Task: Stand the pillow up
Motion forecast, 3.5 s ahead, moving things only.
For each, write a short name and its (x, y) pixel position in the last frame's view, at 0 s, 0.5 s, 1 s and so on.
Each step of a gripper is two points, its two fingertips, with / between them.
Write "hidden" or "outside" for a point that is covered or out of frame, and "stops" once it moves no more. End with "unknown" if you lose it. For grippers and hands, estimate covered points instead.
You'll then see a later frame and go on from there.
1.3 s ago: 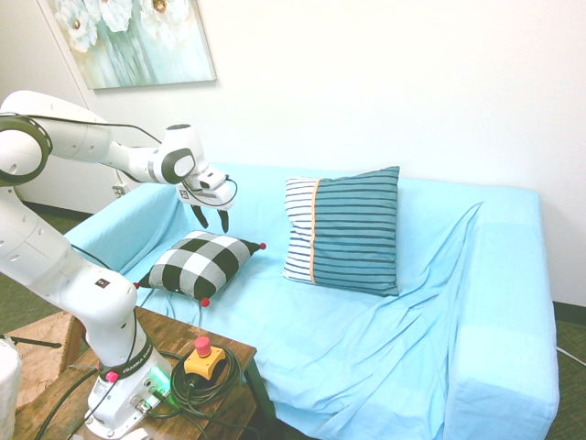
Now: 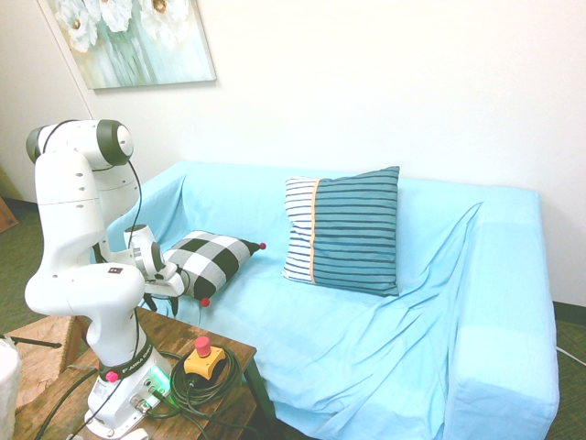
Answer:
black and white checkered pillow: (199, 265) (199, 265) (200, 263) (204, 252) (212, 238) (223, 224) (233, 218) (233, 218)
gripper: (173, 312)/(155, 309) (176, 309)/(159, 305) (181, 292)/(165, 288) (186, 269)/(170, 266) (191, 235)/(175, 232) (206, 203)/(191, 200) (226, 195)/(212, 191) (210, 189)/(195, 186)

